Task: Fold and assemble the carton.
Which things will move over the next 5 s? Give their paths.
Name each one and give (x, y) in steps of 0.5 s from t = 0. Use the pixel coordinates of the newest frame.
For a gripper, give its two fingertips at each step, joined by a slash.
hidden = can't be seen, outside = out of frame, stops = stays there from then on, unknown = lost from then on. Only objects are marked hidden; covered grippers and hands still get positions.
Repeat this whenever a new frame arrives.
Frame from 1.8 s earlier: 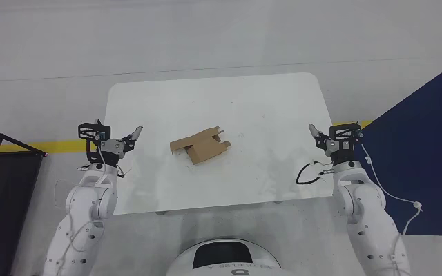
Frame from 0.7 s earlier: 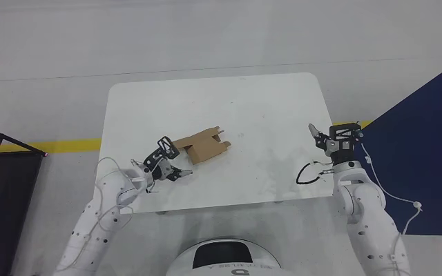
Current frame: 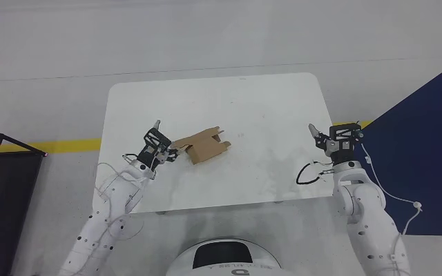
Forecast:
brown cardboard carton: (200, 145) (200, 145) (200, 145) (200, 145) (200, 145) (200, 145) (204, 140) (189, 143) (202, 148) (197, 147) (193, 144)
left gripper: (159, 120)/(188, 146) (171, 128)/(197, 155) (182, 139)/(198, 162) (186, 143)/(198, 162) (190, 147)/(197, 162) (195, 147)/(200, 158) (195, 147)/(197, 150) (175, 140)/(177, 143) (185, 141)/(187, 144) (177, 130)/(184, 139) (169, 128)/(180, 143)
right gripper: (309, 124)/(358, 121) (309, 124)/(358, 121) (309, 124)/(358, 121) (309, 124)/(358, 121) (309, 124)/(358, 121) (309, 124)/(358, 121) (309, 124)/(358, 121) (309, 124)/(358, 121) (287, 122)/(335, 112) (265, 124)/(312, 108) (252, 124)/(297, 105)

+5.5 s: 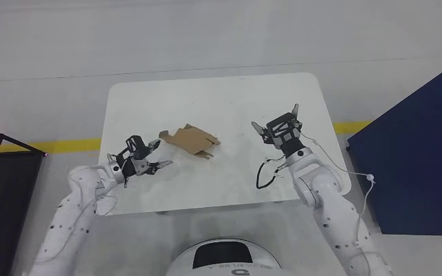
brown cardboard carton: (191, 141) (193, 140) (195, 139) (198, 134) (203, 139) (211, 140) (215, 139) (217, 135) (215, 119) (216, 110) (219, 111)
left gripper: (160, 141)/(173, 162) (173, 141)/(182, 156) (186, 142)/(192, 149) (189, 141)/(192, 144) (194, 149)/(193, 151) (203, 152)/(201, 153) (207, 152)/(205, 153) (209, 149)/(207, 151) (206, 132)/(204, 135) (205, 123)/(204, 125) (209, 125)/(208, 127)
right gripper: (251, 122)/(297, 104) (251, 122)/(297, 105) (251, 123)/(296, 105) (253, 122)/(300, 105) (253, 123)/(302, 106) (247, 127)/(296, 108) (240, 134)/(286, 110) (240, 131)/(281, 109) (249, 124)/(283, 106) (252, 122)/(286, 106) (252, 123)/(286, 106)

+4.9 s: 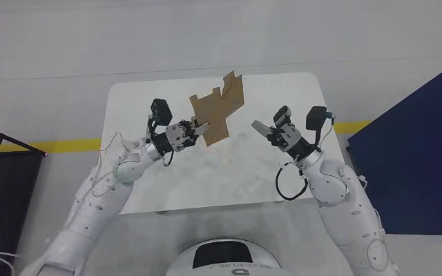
brown cardboard carton: (218, 110) (220, 115) (198, 92) (184, 80) (185, 81) (189, 91) (195, 105) (200, 113) (206, 117) (212, 121) (216, 121)
left gripper: (209, 124)/(208, 126) (210, 128)/(209, 129) (181, 104)/(182, 108) (170, 90)/(171, 95) (171, 92)/(172, 96) (175, 98)/(176, 102) (180, 110)/(181, 113) (185, 116)/(185, 119) (190, 119)/(189, 121) (195, 121)/(194, 123) (198, 121)/(197, 123)

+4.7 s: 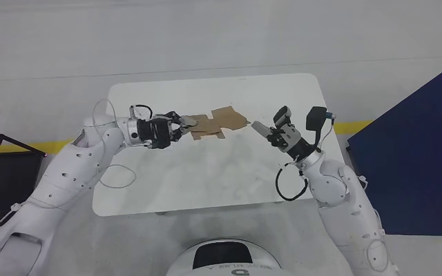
brown cardboard carton: (215, 122) (216, 121) (218, 119) (220, 117) (218, 115) (216, 113) (214, 111) (211, 107) stops
left gripper: (197, 122)/(195, 124) (199, 120)/(198, 122) (201, 118)/(200, 121) (203, 117)/(202, 119) (201, 114)/(201, 116) (200, 112)/(199, 114) (198, 110)/(198, 112) stops
right gripper: (252, 123)/(286, 106) (244, 126)/(277, 108) (236, 129)/(268, 109) (229, 132)/(258, 110) (230, 128)/(253, 111) (231, 124)/(248, 111) (232, 122)/(245, 111) (234, 122)/(243, 110) (238, 119)/(243, 108) stops

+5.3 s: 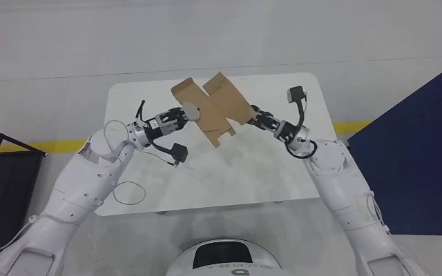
brown cardboard carton: (213, 108) (215, 109) (217, 109) (217, 110) (218, 110) (220, 111) (220, 115) (220, 117) (220, 118) (220, 119) (217, 123)
left gripper: (198, 110)/(198, 113) (200, 111)/(200, 115) (203, 113)/(203, 117) (204, 114)/(204, 117) (197, 109)/(201, 118) (180, 96)/(191, 118) (170, 94)/(183, 124) (177, 99)/(185, 122) (183, 105)/(187, 120) (189, 108)/(189, 115) (187, 106)/(187, 110)
right gripper: (242, 119)/(247, 106) (240, 121)/(244, 110) (232, 119)/(239, 110) (232, 118)/(237, 112) (230, 116)/(234, 114) (229, 115)/(233, 114) (229, 115)/(233, 115) (229, 116)/(233, 115) (229, 117)/(233, 116) (230, 119)/(237, 115) (234, 127)/(245, 113)

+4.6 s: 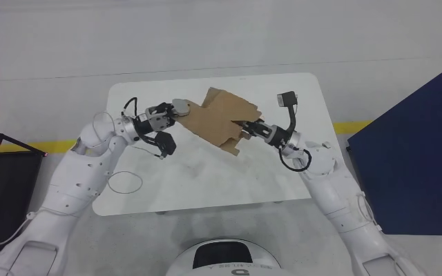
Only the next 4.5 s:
brown cardboard carton: (220, 119) (217, 124) (217, 129) (216, 130) (217, 131) (220, 133) (222, 134) (221, 136) (220, 139) (219, 141)
left gripper: (189, 106)/(189, 112) (186, 106)/(186, 110) (188, 110)/(188, 115) (163, 96)/(177, 126) (158, 96)/(176, 134) (168, 105)/(183, 138) (178, 114)/(191, 142) (190, 120)/(200, 138) (198, 120)/(205, 135) (204, 119)/(208, 131)
right gripper: (231, 121)/(240, 113) (235, 128)/(246, 112) (233, 130)/(244, 115) (233, 129)/(244, 113) (233, 129)/(243, 112) (232, 129)/(243, 113) (231, 129)/(242, 114) (233, 131)/(241, 110) stops

